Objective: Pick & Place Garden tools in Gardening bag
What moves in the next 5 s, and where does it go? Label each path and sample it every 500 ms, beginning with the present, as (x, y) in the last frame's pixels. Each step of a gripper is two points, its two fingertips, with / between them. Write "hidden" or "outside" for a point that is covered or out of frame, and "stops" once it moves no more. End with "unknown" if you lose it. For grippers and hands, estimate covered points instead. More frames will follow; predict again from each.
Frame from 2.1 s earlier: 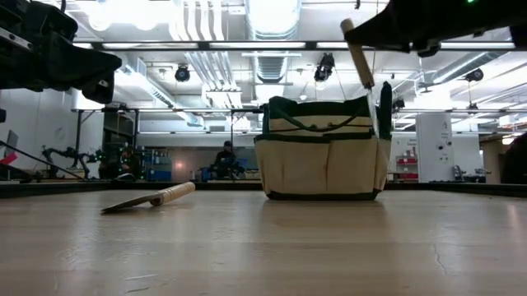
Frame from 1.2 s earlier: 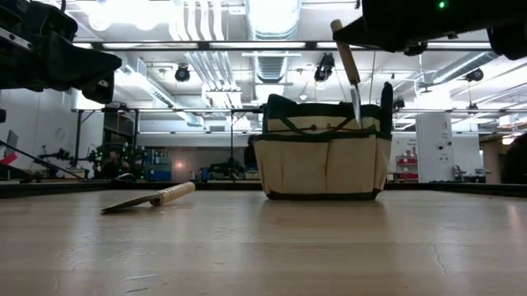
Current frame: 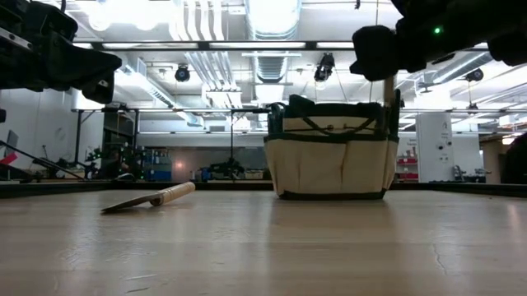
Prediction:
narrow wooden-handled trowel: (388, 103) (389, 101) (388, 104) (382, 135) stops
robot's left gripper: (116, 60)/(112, 59) (116, 60)/(112, 59) (116, 60)/(112, 58) (116, 60)/(112, 59) (116, 60)/(112, 59) (116, 60)/(112, 59) (116, 60)/(112, 59) (119, 59)/(117, 58) (130, 44)/(129, 40) (166, 69)/(166, 65) (187, 123)/(205, 107)
robot's right gripper: (353, 70)/(369, 67) (348, 50)/(362, 48) (338, 50)/(346, 46) (335, 37)/(340, 35) outside outside outside (514, 12)/(514, 12) outside (476, 31)/(476, 31) (431, 65)/(431, 65)

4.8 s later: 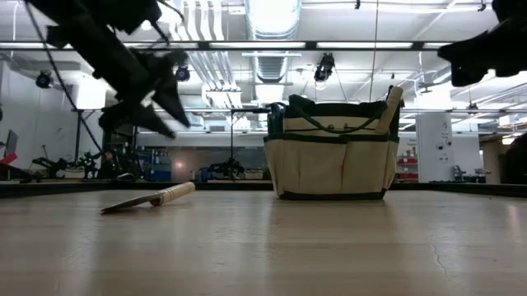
wide wooden-handled trowel: (152, 197) (152, 197) (152, 197) (153, 196) (193, 169) (262, 125) (294, 110) (317, 95) (318, 95) (320, 105) (319, 112)
robot's left gripper: (176, 113)/(186, 102) (191, 136)/(212, 124) (185, 171)/(208, 164) (191, 171)/(201, 168) (238, 139)/(244, 136) (274, 44)/(280, 39) (291, 34)/(297, 29) (305, 18)/(312, 15) (301, 19)/(308, 17) (308, 27)/(315, 25) (297, 40)/(308, 37)
robot's right gripper: (445, 53)/(445, 53) (431, 68)/(431, 68) (432, 76)/(432, 76) stops

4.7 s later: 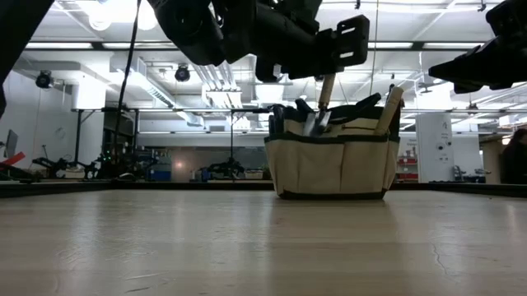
wide wooden-handled trowel: (320, 109) (318, 115) (315, 121) (313, 127) stops
robot's left gripper: (308, 32)/(316, 29) (296, 39)/(307, 36) (286, 18)/(297, 13) (280, 7)/outside (190, 31)/(188, 24) (152, 43)/(146, 35) (134, 28)/(126, 20) (122, 26)/(114, 16) (124, 36)/(117, 27) stops
robot's right gripper: (432, 75)/(432, 75) (432, 75)/(432, 75) (432, 75)/(432, 75) (432, 76)/(432, 76) (430, 50)/(430, 50) (430, 66)/(430, 66) stops

